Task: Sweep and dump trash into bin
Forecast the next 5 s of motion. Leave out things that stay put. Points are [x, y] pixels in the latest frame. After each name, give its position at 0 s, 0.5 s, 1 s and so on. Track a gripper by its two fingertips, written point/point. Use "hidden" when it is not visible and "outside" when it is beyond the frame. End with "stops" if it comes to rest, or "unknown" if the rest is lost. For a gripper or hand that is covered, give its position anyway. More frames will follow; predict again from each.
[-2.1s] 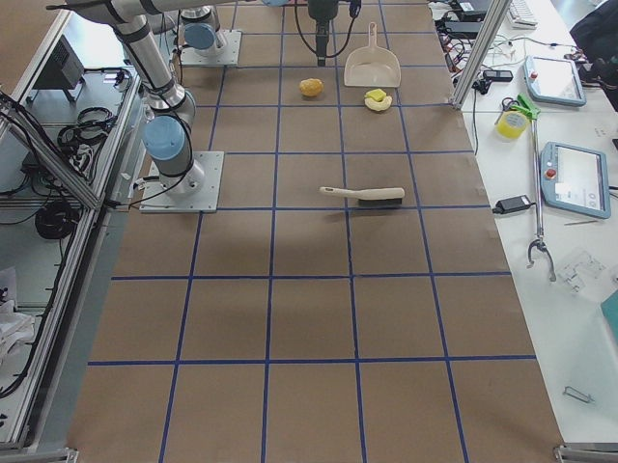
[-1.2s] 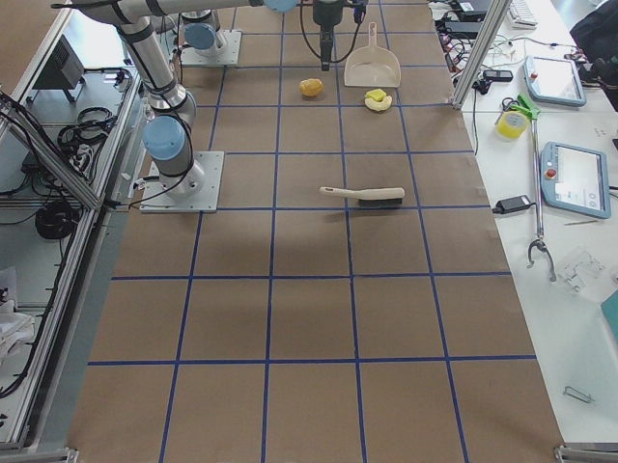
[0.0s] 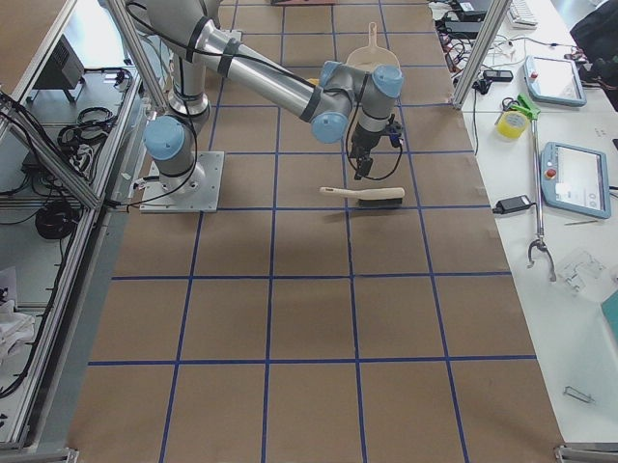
beige hand brush: [366, 196] [366, 196] [366, 196] [368, 189] [373, 175] [377, 162] [376, 145] [369, 126] [367, 121] stops
robot's left gripper: outside outside outside/[369, 2] [358, 14]/[379, 16] [366, 26]/[387, 27] [367, 35]/[387, 38] [365, 37]/[385, 40] [370, 41]/[382, 43] stops
robot's right gripper: [352, 160]/[356, 180] [335, 177]/[338, 198] [329, 184]/[332, 202] [328, 190]/[330, 199] [330, 191]/[331, 197] [338, 175]/[339, 181] [340, 135]/[341, 139] [335, 119]/[335, 123] stops

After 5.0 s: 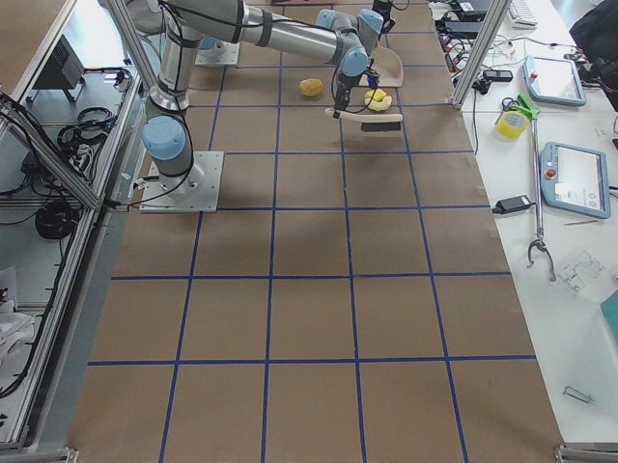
beige hand brush: [368, 121] [368, 113] [369, 106] [368, 104] [367, 102] [367, 94] [366, 86] [366, 79] [368, 77] [369, 76] [356, 81]
yellow sponge piece: [376, 95] [376, 95] [376, 95] [376, 95] [376, 93] [378, 84] [380, 75] [382, 66] [383, 65] [383, 63] [378, 62]
pale curved peel: [379, 104] [379, 104] [379, 103] [379, 103] [379, 101] [379, 92] [380, 84] [380, 75] [380, 74] [380, 74] [375, 73]
robot's right gripper: [335, 115]/[335, 118] [336, 108]/[336, 112] [338, 101]/[338, 104] [337, 99]/[337, 102] [336, 99]/[336, 102] [334, 95]/[333, 99] [333, 87]/[332, 91] [335, 75]/[334, 79] [337, 69]/[336, 73] [338, 72]/[338, 76] [331, 81]/[331, 85]

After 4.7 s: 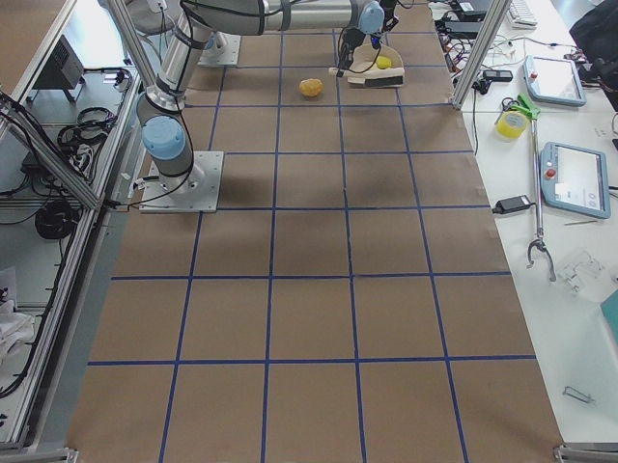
beige hand brush: [370, 75] [345, 86] [325, 92] [310, 96] [310, 96] [310, 96] [312, 96] [311, 98] [307, 100] [305, 96] [302, 91]
beige dustpan: [377, 63] [366, 61] [356, 61] [345, 61] [336, 61] [327, 62] [323, 62] stops
yellow sponge piece: [383, 63] [374, 62] [364, 61] [354, 61] [345, 61] [337, 62] [332, 62] stops
pale curved peel: [380, 73] [371, 72] [361, 71] [350, 70] [342, 70] [334, 70] [329, 71] stops
robot's left gripper: [372, 39]/[379, 40] [365, 40]/[372, 41] [356, 38]/[363, 40] [346, 38]/[353, 40] [335, 37]/[342, 38] [326, 37]/[333, 39] stops
robot's right gripper: [338, 74]/[339, 78] [318, 86]/[318, 89] [283, 90]/[283, 94] [276, 93]/[276, 97] [276, 93]/[276, 97] [277, 92]/[277, 97] [278, 93]/[278, 97] [282, 96]/[282, 100] [280, 95]/[279, 98] [271, 87]/[268, 90] [273, 81]/[271, 84]

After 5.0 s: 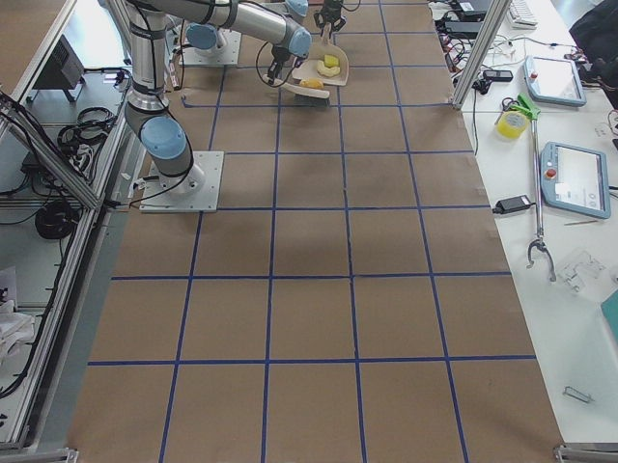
beige hand brush: [302, 91] [307, 83] [313, 70] [313, 67] [312, 67] [317, 71] [323, 101] [330, 139] [350, 161] [372, 179] [370, 194]
beige dustpan: [322, 62] [322, 62] [322, 62] [323, 61] [324, 60] [330, 56] [343, 43] [345, 19] hidden hidden hidden
yellow sponge piece: [331, 61] [331, 61] [332, 58] [333, 56] [335, 56] [340, 53] [350, 42] [354, 19] hidden hidden hidden
pale curved peel: [327, 69] [328, 69] [327, 61] [327, 59] [329, 59] [334, 59] [345, 51] [350, 28] hidden hidden hidden
orange potato-like lump: [312, 86] [321, 75] [328, 64] [332, 57] [335, 51] [340, 48] [350, 37] [355, 13] hidden hidden hidden
robot's left gripper: [322, 38]/[329, 39] [323, 37]/[330, 39] [323, 37]/[330, 38] [324, 36]/[331, 38] [325, 36]/[331, 37] [328, 36]/[336, 37] [336, 28]/[344, 28] [341, 8]/[349, 9] outside outside outside
robot's right gripper: [273, 81]/[271, 84] [279, 74]/[277, 77] [285, 66]/[283, 70] [285, 65]/[285, 69] [282, 65]/[282, 68] [285, 68]/[285, 71] [290, 97]/[290, 101] [292, 134]/[292, 139] [308, 158]/[309, 163] [333, 178]/[334, 184] [332, 192]/[333, 198]

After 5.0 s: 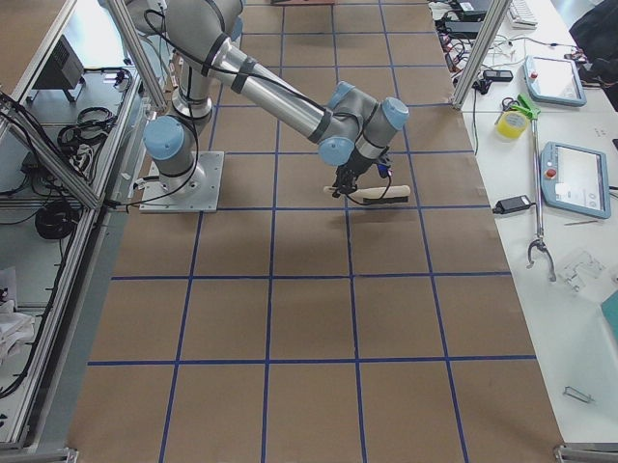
robot's right gripper: [333, 192]/[333, 198] [329, 195]/[330, 201] [330, 197]/[331, 203] [331, 195]/[332, 204] [334, 186]/[336, 203] [340, 152]/[341, 172] [329, 109]/[329, 130] [317, 76]/[317, 94] [311, 58]/[310, 77] [311, 49]/[310, 69] [324, 44]/[322, 64]

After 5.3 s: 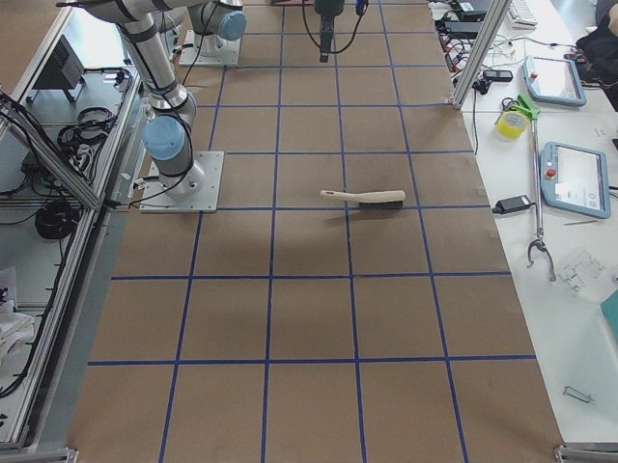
robot's right gripper: [326, 42]/[324, 62] [337, 44]/[336, 64] [343, 47]/[343, 67] stops

